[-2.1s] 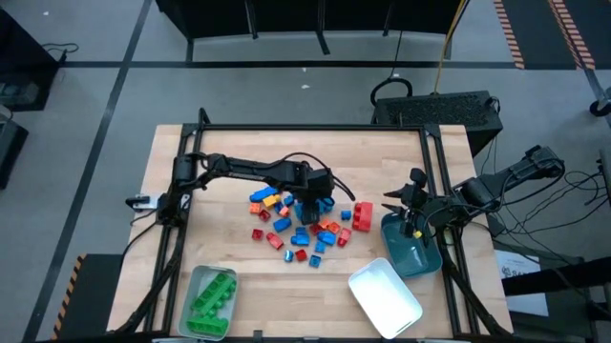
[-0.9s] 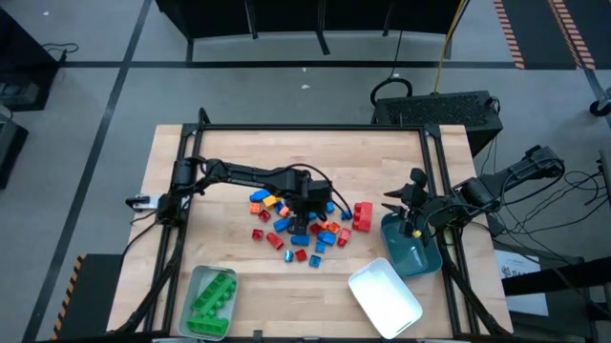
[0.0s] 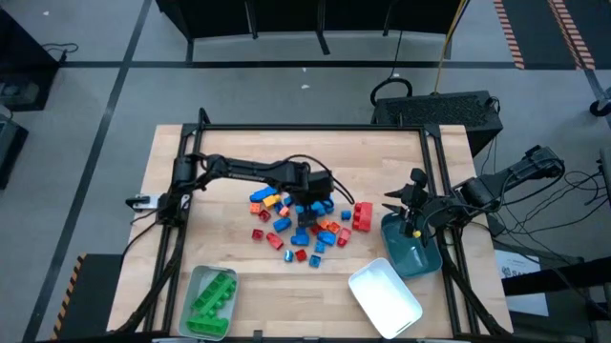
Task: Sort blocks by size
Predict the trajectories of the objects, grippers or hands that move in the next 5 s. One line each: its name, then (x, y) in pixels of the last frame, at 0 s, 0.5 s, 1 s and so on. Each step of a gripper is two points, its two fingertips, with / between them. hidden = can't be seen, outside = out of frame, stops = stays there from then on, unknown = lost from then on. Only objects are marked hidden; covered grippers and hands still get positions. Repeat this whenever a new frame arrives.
large blue block: (314, 207) (317, 211) (318, 206) (320, 201) (292, 214) (238, 256) (207, 265) (213, 284) (212, 288) (215, 286) (215, 280)
robot's left gripper: (310, 197)/(312, 215) (307, 204)/(309, 221) (310, 206)/(310, 214) (309, 200)/(309, 208) (276, 220)/(277, 229) (225, 260)/(230, 269) (197, 274)/(204, 281) (196, 292)/(200, 301) (199, 288)/(200, 299) (201, 280)/(203, 297) (221, 236)/(226, 251)

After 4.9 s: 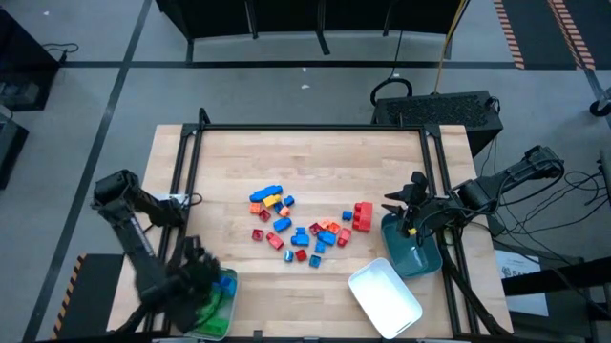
large red block: (363, 216) (363, 216) (363, 216) (363, 216) (363, 216) (363, 216) (363, 216) (361, 216) (359, 216) (354, 210) (341, 185)
robot's left gripper: (213, 251)/(216, 267) (257, 185)/(261, 200) (256, 189)/(260, 202) (281, 179)/(284, 193) (280, 186)/(282, 200) (278, 194)/(279, 209) (273, 202)/(273, 217) (273, 203)/(273, 217) (273, 203)/(273, 217) (274, 202)/(274, 217) (280, 201)/(280, 216)
robot's right gripper: (381, 204)/(384, 197) (381, 204)/(384, 197) (378, 201)/(381, 194) (370, 192)/(374, 186) (361, 194)/(365, 189) (364, 208)/(370, 204) (361, 211)/(375, 207) (351, 212)/(365, 208) (353, 213)/(360, 210) (349, 206)/(350, 206) (337, 189)/(337, 189)

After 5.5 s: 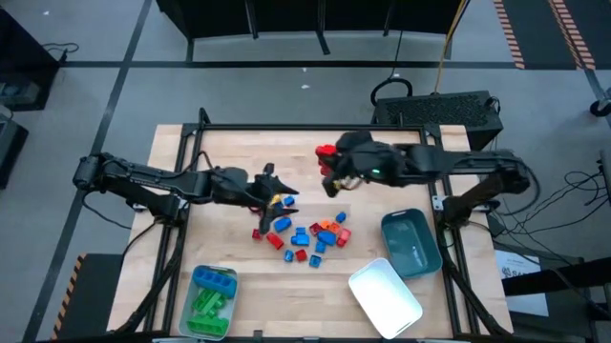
large red block: (327, 160) (326, 187) (313, 192) (311, 192) (309, 191) (306, 191) (310, 189) (295, 205) (260, 256) (220, 286) (209, 285)
robot's left gripper: (300, 193)/(299, 210) (308, 178)/(306, 195) (313, 188)/(308, 205) (313, 185)/(307, 202) (312, 187)/(309, 198) (313, 188)/(310, 198) (313, 185)/(311, 196) (305, 191)/(303, 201) (253, 263)/(249, 272) (216, 288)/(214, 297) (199, 287)/(199, 302)
robot's right gripper: (320, 155)/(320, 155) (317, 182)/(317, 182) (304, 189)/(304, 189) (297, 190)/(297, 190) (295, 190)/(295, 189) (300, 197)/(301, 193) (316, 207)/(319, 193) (340, 212)/(344, 200) (364, 220)/(370, 209) stops

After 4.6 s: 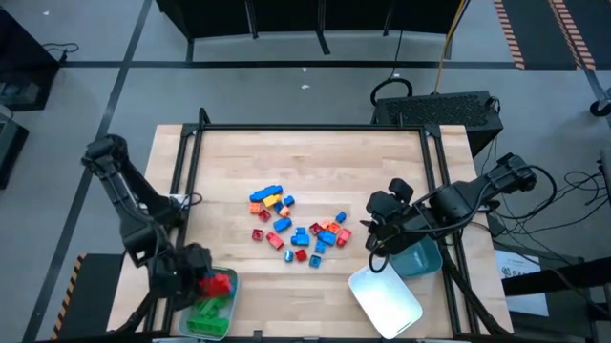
large red block: (213, 285) (207, 286) (205, 299) (202, 312) stops
robot's left gripper: (207, 285)/(206, 294) (197, 288)/(196, 304) (201, 295)/(200, 311) (218, 284)/(215, 300) (235, 271)/(230, 290) (238, 267)/(233, 286) (239, 265)/(235, 284) (241, 261)/(238, 280) stops
robot's right gripper: (361, 220)/(366, 209) (359, 222)/(365, 210) (352, 226)/(357, 214) (344, 231)/(346, 220) (344, 231)/(346, 220) (347, 241)/(341, 227) (349, 238)/(343, 227) (336, 242)/(330, 231) (326, 245)/(321, 233) (325, 244)/(322, 235) (334, 240)/(332, 233)

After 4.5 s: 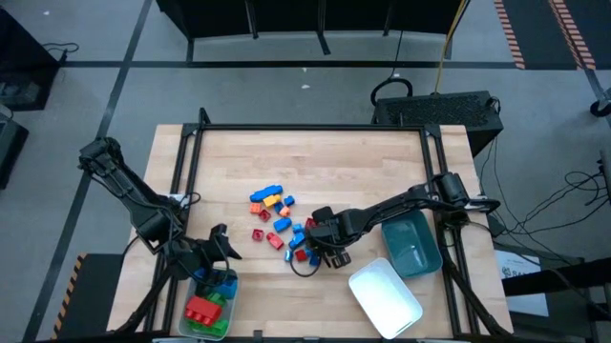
robot's right gripper: (325, 244)/(322, 235) (334, 240)/(332, 233) (371, 225)/(372, 217) (401, 230)/(405, 224) (387, 238)/(395, 222) (341, 221)/(342, 205) (343, 217)/(341, 202) (343, 221)/(339, 207) (343, 215)/(343, 212) (352, 237)/(352, 233) (366, 281)/(366, 275)

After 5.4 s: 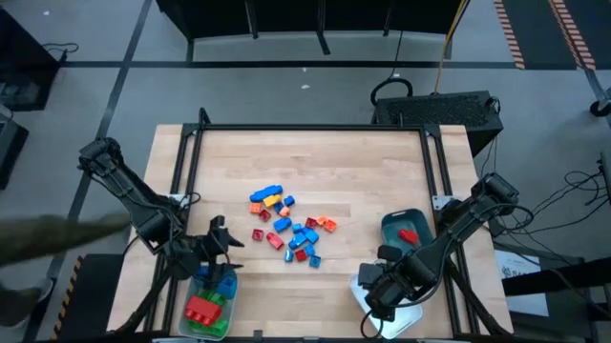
small red block: (301, 255) (301, 255) (301, 255) (301, 255) hidden hidden hidden (345, 267) (361, 279) stops
robot's left gripper: (246, 247)/(245, 266) (269, 233)/(267, 252) (290, 250)/(286, 267) (300, 248)/(298, 265) (301, 244)/(300, 260) (306, 247)/(306, 253) (325, 258)/(324, 265) (354, 264)/(353, 272) (373, 278)/(371, 286) (377, 274)/(373, 291) (331, 253)/(324, 269)
robot's right gripper: (373, 290)/(374, 283) (374, 294)/(376, 281) (374, 293)/(376, 281) (373, 292)/(375, 280) (371, 290)/(373, 278) (371, 291)/(373, 278) (378, 290)/(379, 276) (397, 262)/(399, 248) stops

